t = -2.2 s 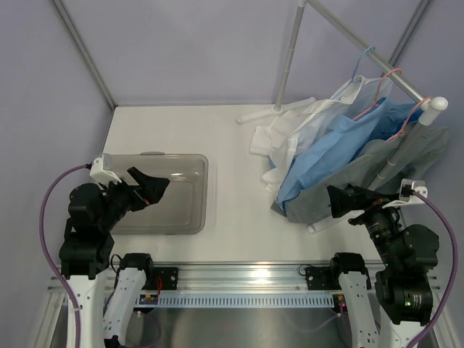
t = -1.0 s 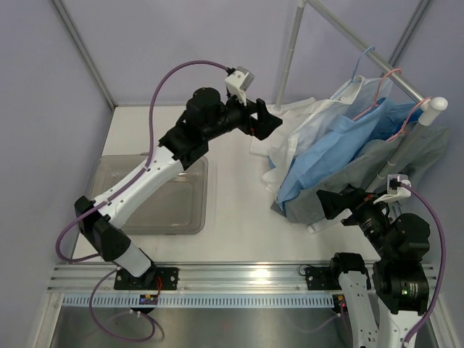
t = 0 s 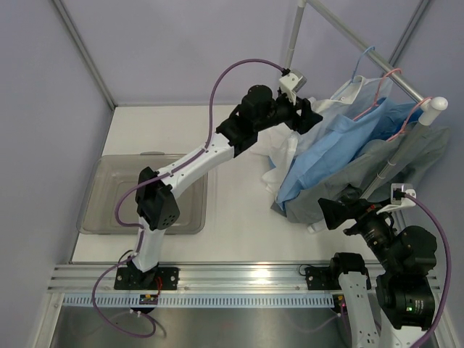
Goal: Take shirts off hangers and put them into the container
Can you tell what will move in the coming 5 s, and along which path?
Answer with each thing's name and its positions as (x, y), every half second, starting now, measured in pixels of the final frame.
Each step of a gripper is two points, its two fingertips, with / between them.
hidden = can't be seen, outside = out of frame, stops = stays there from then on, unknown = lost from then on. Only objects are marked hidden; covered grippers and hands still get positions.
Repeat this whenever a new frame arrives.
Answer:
white shirt: (308, 127) (313, 123) (318, 117) (283, 134) (253, 151) (246, 165) (244, 172) stops
blue wire hanger: (352, 87) (349, 83) (348, 74) (297, 88) (255, 103) (260, 122) (264, 132) (267, 134) (268, 135) (271, 134) (276, 131)
robot's left gripper: (308, 105)/(322, 117) (316, 113)/(316, 114) (312, 106)/(312, 106) (262, 122)/(262, 122) (228, 140)/(228, 140) (229, 156)/(229, 156) (231, 162)/(231, 162) (233, 163)/(233, 163) (234, 164)/(235, 164) (221, 160)/(237, 170) (215, 174)/(217, 175)
robot's right gripper: (321, 198)/(344, 198) (321, 198)/(344, 197) (321, 197)/(344, 197) (317, 184)/(337, 182) (281, 144)/(299, 139) (261, 114)/(279, 110) (251, 110)/(261, 107) (253, 117)/(265, 112) (254, 117)/(263, 113) (268, 114)/(268, 114) (279, 107)/(279, 107)

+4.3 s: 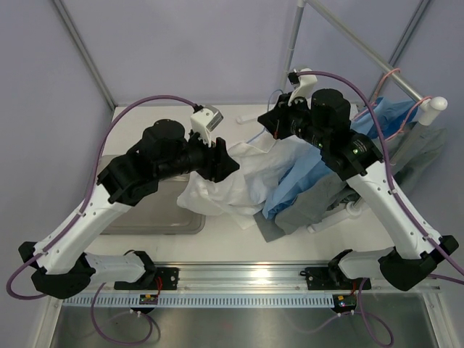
white shirt: (245, 174) (244, 173) (242, 173) (241, 172) (248, 174) (254, 182) (255, 188) (254, 189) (252, 191) (253, 190) (256, 188)
blue wire hanger: (270, 136) (275, 132) (279, 128) (284, 125) (280, 125) (275, 138) (273, 148) (271, 147) (270, 145) (267, 146) (264, 140)
robot's left gripper: (228, 158)/(239, 165) (211, 171)/(224, 179) (200, 169)/(200, 169) (188, 168)/(189, 168) (211, 174)/(212, 175) (190, 149)/(204, 164) (226, 152)/(238, 168) (236, 155)/(236, 156) (233, 154)/(233, 155) (230, 155)/(230, 155) (228, 153)/(228, 153)
robot's right gripper: (261, 118)/(261, 118) (276, 106)/(276, 106) (290, 107)/(290, 107) (302, 111)/(303, 111) (306, 103)/(306, 103) (302, 108)/(302, 108) (290, 116)/(290, 116) (274, 121)/(298, 114) (285, 147)/(310, 143) (296, 151)/(301, 151) (306, 150)/(306, 150)

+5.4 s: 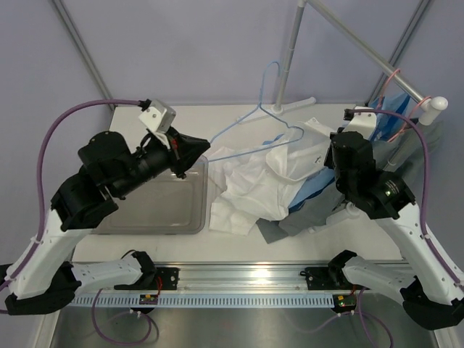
white shirt: (262, 177) (254, 185) (251, 187) (251, 187) (252, 187) (252, 187) (247, 184) (242, 182) (242, 180) (243, 178) (205, 150)
blue wire hanger: (257, 128) (225, 120) (293, 100) (313, 76) (329, 74) (334, 82) (337, 86) (341, 85) (340, 85) (345, 82) (338, 87)
blue shirt: (334, 156) (334, 156) (334, 156) (334, 156) (334, 156) (334, 156) (329, 159) (328, 159) (328, 159) (328, 159) (322, 159)
robot's left gripper: (208, 142)/(208, 142) (172, 146)/(172, 146) (264, 108)/(264, 108) (271, 90)/(271, 91) (292, 89)/(292, 89) (270, 86)/(294, 101) (170, 112)/(199, 128) (206, 170)/(223, 192) (231, 166)/(245, 187) (241, 156)/(241, 156) (137, 85)/(138, 85)
robot's right gripper: (336, 145)/(336, 145) (312, 147)/(312, 147) (279, 183)/(279, 183) (272, 196)/(272, 196) (271, 196)/(271, 196) (270, 193)/(270, 193) (256, 169)/(256, 169) (240, 140)/(240, 140) (239, 145)/(239, 145) (239, 144)/(252, 140) (264, 137)/(296, 129)

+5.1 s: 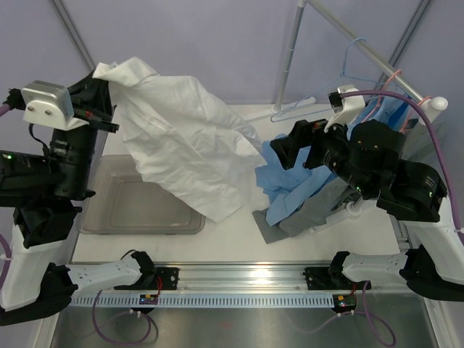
white shirt: (190, 139) (118, 145) (62, 149) (98, 147) (143, 132) (142, 144) (148, 176) (160, 192) stops
robot's left gripper: (107, 67)/(107, 67) (23, 30)/(23, 30) outside outside (99, 22)/(99, 22) (57, 77)/(57, 76) (115, 124)/(115, 124) (140, 151)/(140, 151) (165, 187)/(165, 187) (135, 174)/(158, 168) (229, 119)/(250, 128)
robot's right gripper: (270, 141)/(301, 133) (253, 162)/(282, 153) (247, 163)/(276, 153) (249, 165)/(277, 155) (256, 166)/(285, 156) (256, 170)/(285, 159) (259, 169)/(287, 158) (270, 167)/(298, 157) (313, 142)/(341, 132) (276, 175)/(304, 165) (246, 224)/(269, 214)

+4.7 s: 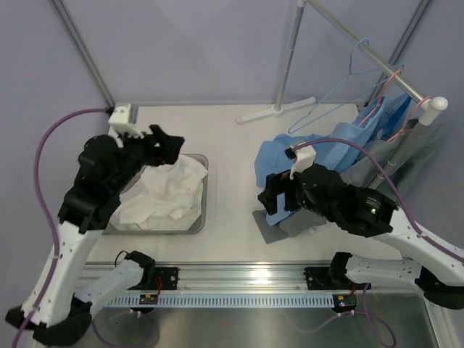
blue shirt: (320, 159) (323, 156) (324, 156) (324, 156) (325, 156) (330, 152) (319, 151) (296, 157) (253, 176) (243, 186) (247, 191)
pink wire hanger: (376, 111) (376, 111) (376, 111) (376, 111) (376, 111) (367, 110) (337, 110) (298, 117) (247, 136) (238, 143) (247, 148)
robot's left gripper: (160, 136)/(182, 138) (273, 115)/(294, 129) (312, 133)/(330, 148) (323, 136)/(341, 151) (333, 146)/(348, 159) (335, 152)/(336, 153) (322, 148)/(322, 148) (258, 161)/(258, 161) (211, 184)/(211, 185) (205, 192)/(205, 193) (213, 197)/(213, 197)
robot's right gripper: (259, 196)/(285, 185) (253, 240)/(274, 232) (256, 241)/(277, 235) (255, 242)/(276, 237) (255, 241)/(276, 236) (256, 241)/(276, 237) (257, 241)/(280, 234) (254, 233)/(276, 222) (234, 164)/(261, 149) (233, 138)/(255, 124) (231, 135)/(241, 128)

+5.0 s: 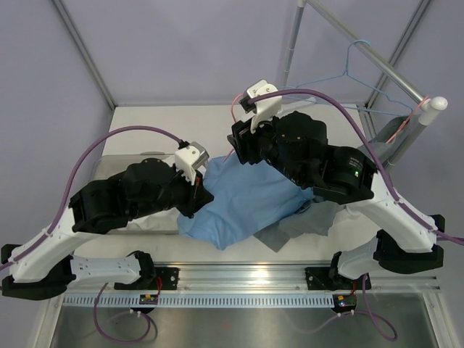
blue shirt: (246, 191) (249, 189) (256, 180) (265, 178) (276, 180) (282, 177) (281, 180) (279, 184) (269, 189) (270, 199) (272, 203)
pink wire hanger: (246, 148) (254, 143) (280, 132) (308, 129) (325, 134) (322, 133) (320, 136) (319, 139) (304, 140) (298, 145) (294, 153)
robot's left gripper: (213, 196)/(213, 197) (203, 196)/(215, 207) (200, 211)/(200, 211) (200, 201)/(200, 201) (205, 200)/(205, 200) (226, 216)/(226, 216) (221, 180)/(235, 193) (238, 173)/(238, 173) (202, 172)/(202, 172) (193, 167)/(208, 187) (226, 163)/(241, 188)
robot's right gripper: (229, 137)/(243, 126) (239, 129)/(239, 129) (281, 109)/(281, 109) (323, 103)/(323, 103) (345, 117)/(345, 117) (340, 104)/(340, 104) (341, 111)/(341, 111) (341, 120)/(341, 120) (329, 126)/(329, 126) (329, 121)/(329, 121) (318, 129)/(318, 129)

